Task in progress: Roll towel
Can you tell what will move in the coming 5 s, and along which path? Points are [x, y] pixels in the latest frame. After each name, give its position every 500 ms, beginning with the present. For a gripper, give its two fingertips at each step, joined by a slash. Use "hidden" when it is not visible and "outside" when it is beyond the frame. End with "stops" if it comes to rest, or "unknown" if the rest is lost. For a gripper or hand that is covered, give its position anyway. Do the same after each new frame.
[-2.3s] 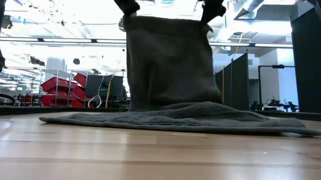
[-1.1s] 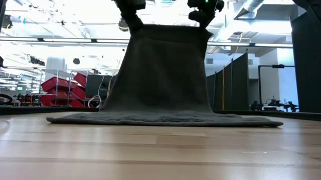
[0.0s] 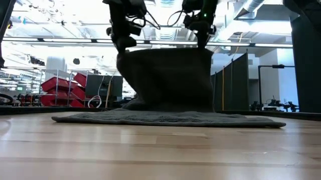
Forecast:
dark gray towel: [168, 92] [169, 88] [169, 92] [169, 100] [169, 103] [161, 110] [160, 112] [163, 114] [167, 114] [173, 115] [178, 115]
robot's left gripper: [119, 56]/[119, 56] [111, 51]/[111, 51] [102, 64]/[102, 64] [105, 79]/[105, 79] [101, 83]/[101, 83] [94, 84]/[92, 83] [94, 84]/[90, 83] [77, 97]/[72, 97] [81, 99]/[80, 99] [81, 110]/[73, 111] [82, 115]/[82, 115]
robot's right gripper: [202, 52]/[202, 52] [212, 52]/[212, 52] [221, 68]/[221, 68] [231, 85]/[231, 85] [240, 89]/[238, 90] [248, 90]/[242, 91] [258, 116]/[243, 116] [258, 126]/[252, 125] [261, 125]/[255, 124] [273, 126]/[265, 126] [270, 117]/[263, 117]

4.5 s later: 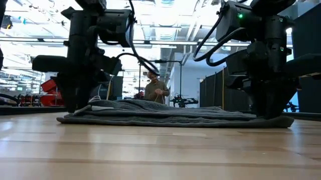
dark gray towel: [173, 115] [178, 115] [178, 115] [181, 114] [181, 112] [182, 111] [183, 108] [186, 103] stops
robot's left gripper: [81, 110]/[73, 111] [82, 115]/[82, 115] [82, 115]/[82, 115] [87, 99]/[87, 99] [87, 99]/[86, 99] [86, 115]/[76, 115] [82, 119]/[81, 119] [86, 97]/[86, 97] [87, 86]/[87, 86] [92, 70]/[92, 70] [112, 56]/[112, 56]
robot's right gripper: [273, 126]/[265, 126] [270, 117]/[263, 117] [275, 118]/[271, 118] [271, 98]/[271, 98] [273, 88]/[273, 88] [272, 89]/[272, 89] [271, 89]/[271, 89] [277, 76]/[277, 76] [293, 78]/[293, 78] [294, 58]/[294, 58] [278, 47]/[278, 47]

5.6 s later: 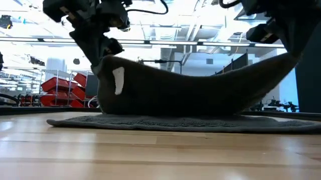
dark gray towel: [187, 100] [189, 89] [191, 93] [187, 102] [180, 114] [181, 116] [181, 116] [182, 117] [183, 117] stops
robot's left gripper: [97, 66]/[97, 66] [93, 49]/[93, 49] [85, 73]/[85, 73] [80, 69]/[80, 69] [74, 64]/[67, 56] [94, 75]/[86, 69] [103, 96]/[98, 89] [101, 116]/[99, 112] [95, 109]/[91, 105] [79, 114]/[69, 105] [77, 83]/[74, 77]
robot's right gripper: [298, 54]/[298, 54] [305, 30]/[305, 30] [315, 62]/[315, 62] outside outside/[320, 59] [319, 84]/[298, 90] outside [293, 87]/[278, 93] [316, 135]/[302, 137] [304, 132]/[295, 134] [305, 110]/[296, 113]

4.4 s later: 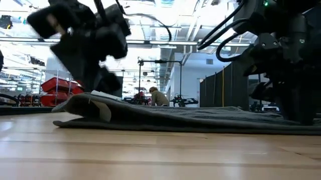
robot's left gripper: [89, 93]/[79, 82] [69, 99]/[65, 92] [123, 77]/[124, 76] [127, 97]/[129, 97] [118, 112]/[117, 111] [120, 111]/[119, 111] [129, 103]/[129, 103] [126, 111]/[126, 111] [125, 112]/[125, 113] [124, 105]/[124, 105] [132, 99]/[135, 100]
robot's right gripper: [305, 132]/[295, 134] [309, 127]/[300, 129] [249, 65]/[246, 69] [221, 87]/[222, 90] [209, 109]/[210, 110] [224, 112]/[222, 113] [223, 112]/[221, 113] [227, 118]/[225, 118] [227, 118]/[226, 118] [226, 110]/[226, 110] [225, 111]/[225, 111]

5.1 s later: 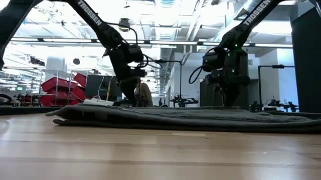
dark gray towel: [183, 118] [183, 118] [177, 115] [183, 115] [189, 115] [188, 114] [183, 114] [176, 99] [172, 99] [169, 101] [166, 99]
robot's left gripper: [131, 101]/[133, 103] [127, 118]/[127, 119] [133, 99]/[133, 99] [127, 91]/[127, 91] [142, 97]/[142, 97] [145, 114]/[145, 116] [140, 108]/[140, 108] [139, 72]/[139, 72] [120, 85]/[120, 85] [113, 79]/[112, 79] [119, 72]/[119, 72]
robot's right gripper: [225, 111]/[225, 111] [226, 111]/[226, 111] [224, 101]/[223, 101] [234, 95]/[234, 95] [230, 93]/[230, 93] [230, 92]/[230, 92] [230, 93]/[230, 93] [224, 80]/[224, 80] [232, 90]/[232, 90] [236, 89]/[235, 89] [223, 76]/[223, 76]

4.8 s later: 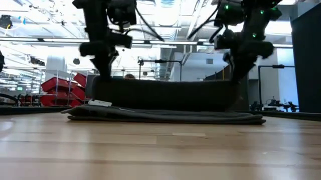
dark gray towel: [166, 102] [167, 96] [168, 93] [167, 99] [166, 104] [165, 105] [165, 108] [164, 110] [164, 111] stops
robot's left gripper: [109, 82]/[109, 82] [124, 62]/[124, 62] [115, 61]/[115, 61] [96, 90]/[96, 90] [96, 94]/[95, 94] [93, 94]/[93, 93] [102, 75]/[103, 72] [111, 98]/[113, 97] [105, 94]/[107, 90] [114, 82]/[116, 79] [100, 118]/[100, 116]
robot's right gripper: [229, 86]/[229, 86] [222, 65]/[222, 65] [231, 65]/[231, 65] [242, 83]/[242, 83] [244, 90]/[244, 90] [244, 88]/[238, 89] [252, 77]/[242, 81] [227, 101]/[224, 104] [222, 102]/[221, 105] [207, 88]/[206, 91] [212, 117]/[210, 119]

